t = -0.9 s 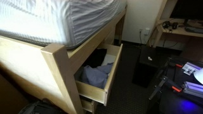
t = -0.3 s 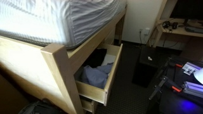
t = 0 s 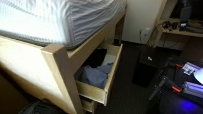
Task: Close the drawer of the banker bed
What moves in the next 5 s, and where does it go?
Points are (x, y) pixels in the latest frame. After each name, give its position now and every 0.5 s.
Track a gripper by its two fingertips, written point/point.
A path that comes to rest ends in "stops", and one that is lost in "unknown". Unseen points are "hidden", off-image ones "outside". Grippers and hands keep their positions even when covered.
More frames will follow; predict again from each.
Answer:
gripper: (182, 24)/(182, 29) (176, 32)/(173, 37) (154, 39)/(145, 42) (155, 51)/(145, 53) (159, 61)/(148, 63) (160, 66)/(149, 67) (148, 66)/(137, 63) (144, 65)/(134, 60) (137, 60)/(129, 55) (136, 62)/(128, 57) (122, 74)/(113, 71)

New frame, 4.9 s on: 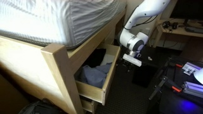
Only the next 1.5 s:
wooden drawer with blue and black clothes: (95, 71) (90, 70) (84, 68) (80, 67)
gripper: (126, 72)/(118, 68) (105, 70)/(97, 65) (102, 64)/(93, 59) (114, 66)/(105, 63)

